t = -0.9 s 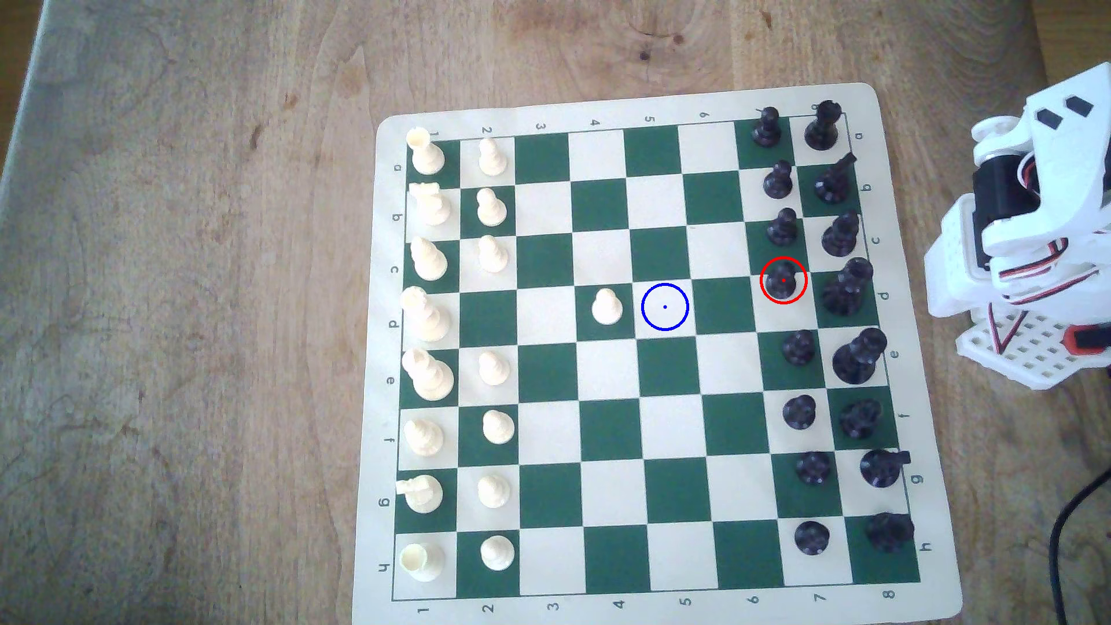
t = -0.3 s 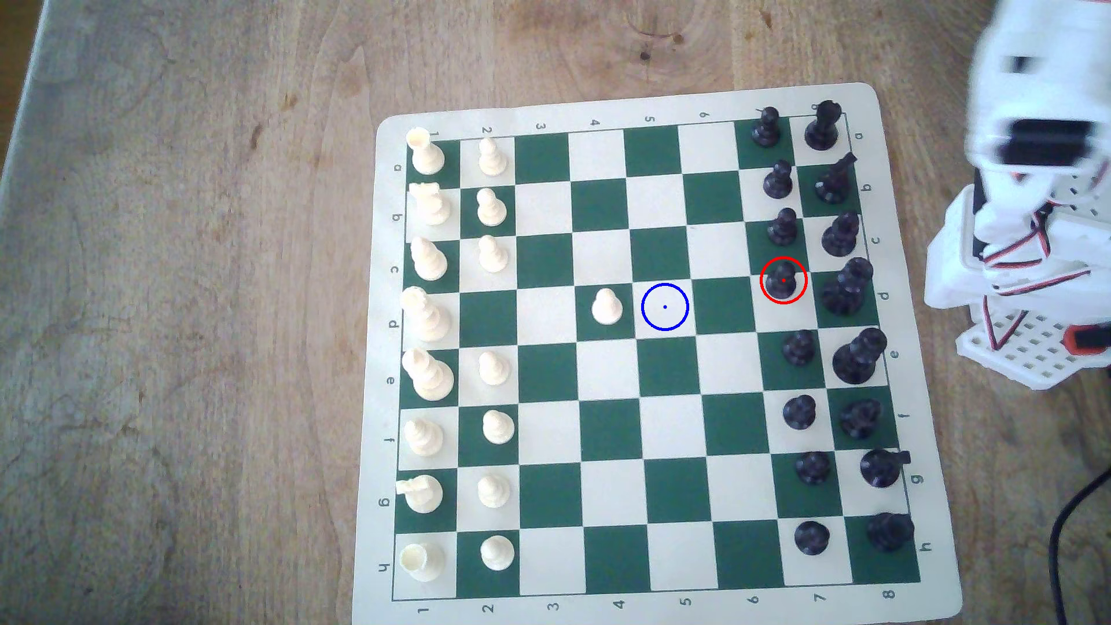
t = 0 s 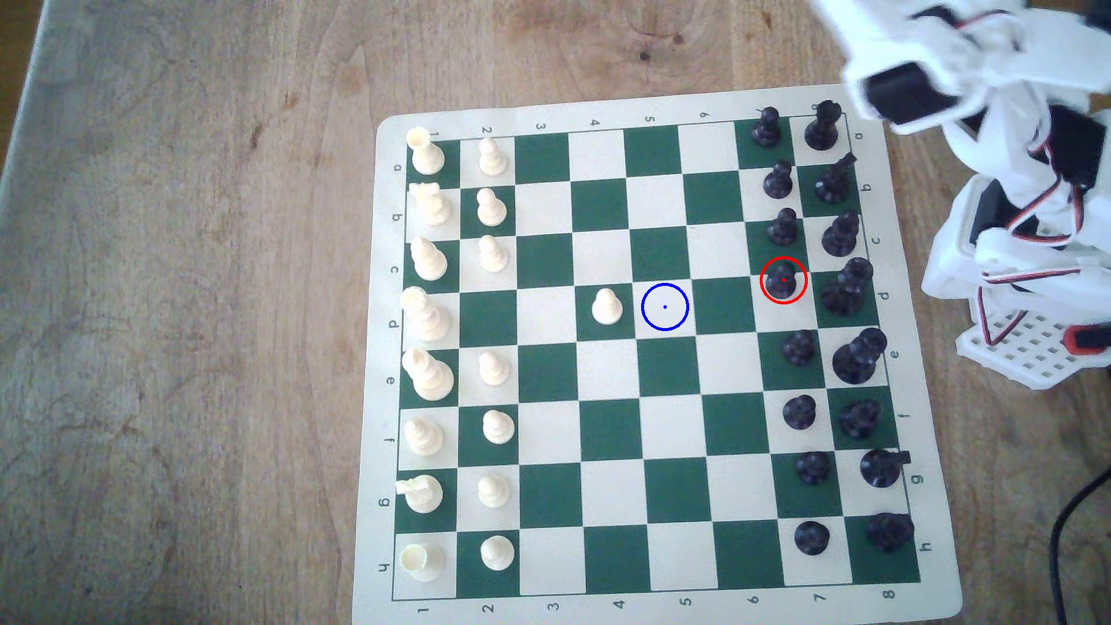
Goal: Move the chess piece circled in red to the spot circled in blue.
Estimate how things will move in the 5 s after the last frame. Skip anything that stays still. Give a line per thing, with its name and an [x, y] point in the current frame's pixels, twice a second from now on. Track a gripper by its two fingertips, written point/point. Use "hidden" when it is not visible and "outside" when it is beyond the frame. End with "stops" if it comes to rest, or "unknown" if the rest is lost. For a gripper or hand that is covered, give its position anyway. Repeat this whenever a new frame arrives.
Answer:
gripper: outside [720, 106]/[720, 106] [767, 212]/[773, 195] [788, 253]/[794, 222] [783, 269]/[786, 243] [771, 276]/[774, 250] [771, 287]/[773, 264] [772, 293]/[774, 280] [785, 283]/[786, 274] [683, 311]/[683, 301] [663, 332]/[663, 322]

